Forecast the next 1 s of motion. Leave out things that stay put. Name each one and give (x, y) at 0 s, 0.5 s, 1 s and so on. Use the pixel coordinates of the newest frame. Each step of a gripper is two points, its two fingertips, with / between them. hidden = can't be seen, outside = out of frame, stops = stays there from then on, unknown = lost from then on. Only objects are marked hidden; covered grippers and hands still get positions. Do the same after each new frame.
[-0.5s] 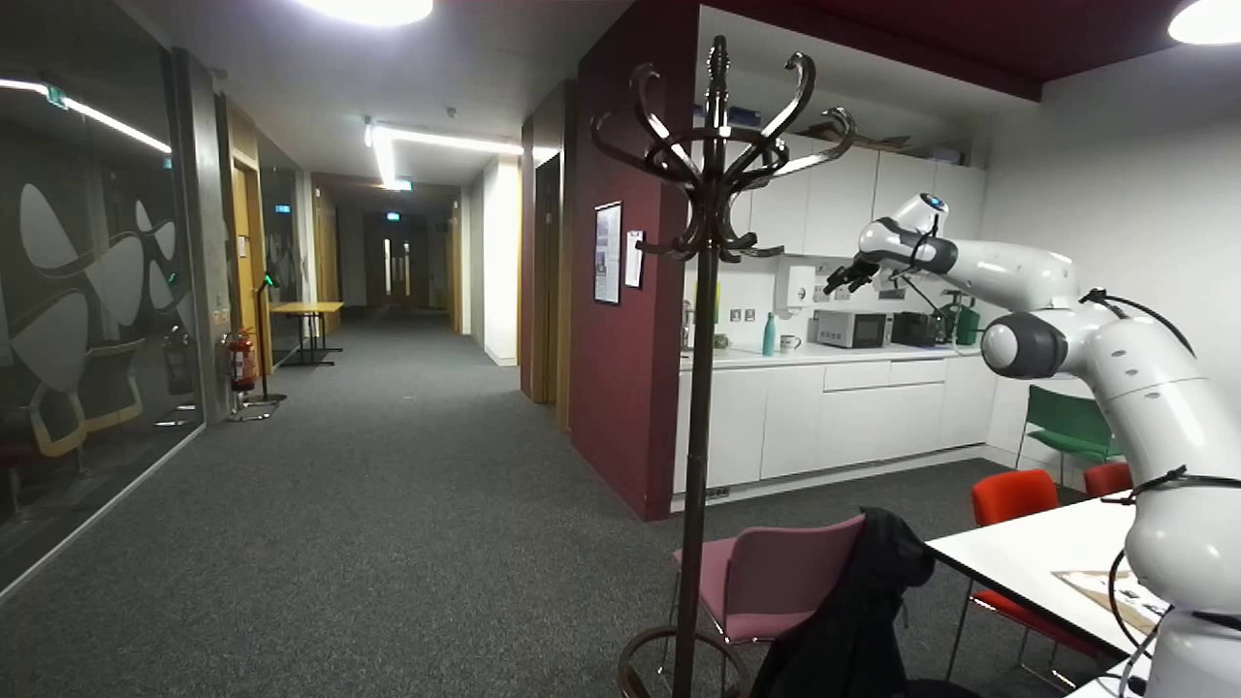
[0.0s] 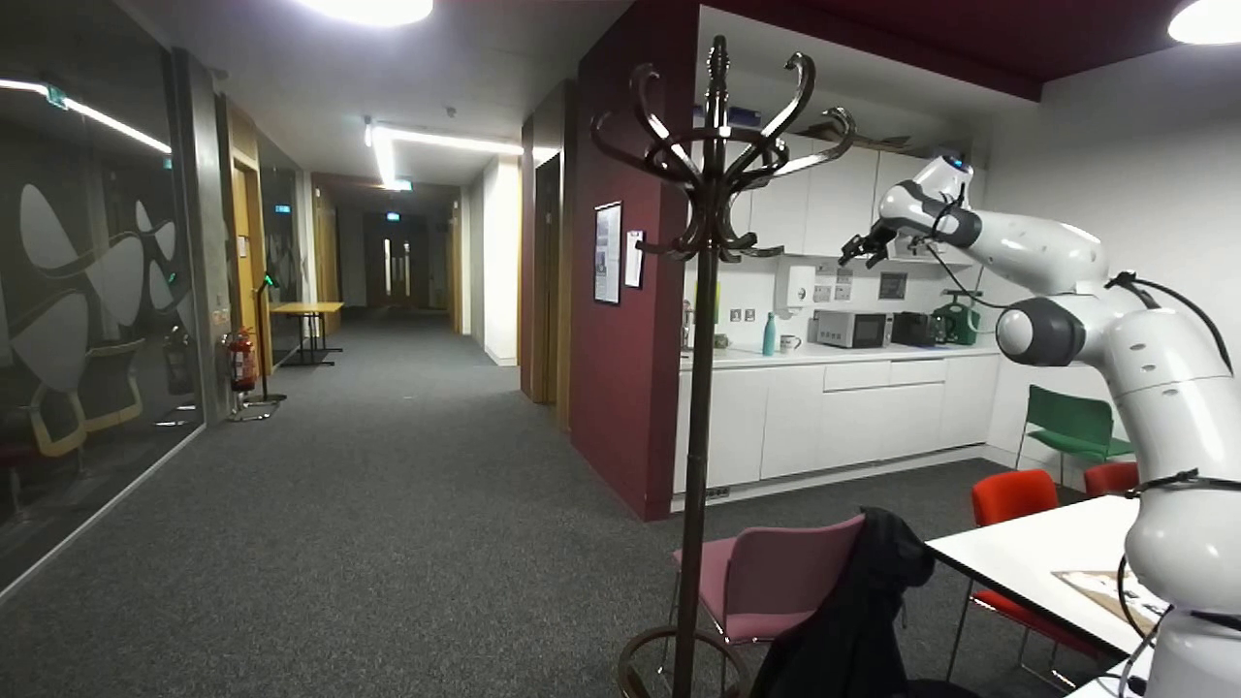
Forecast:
gripper: (868, 266)/(842, 266) (898, 252)/(871, 251) (922, 247)/(894, 246)

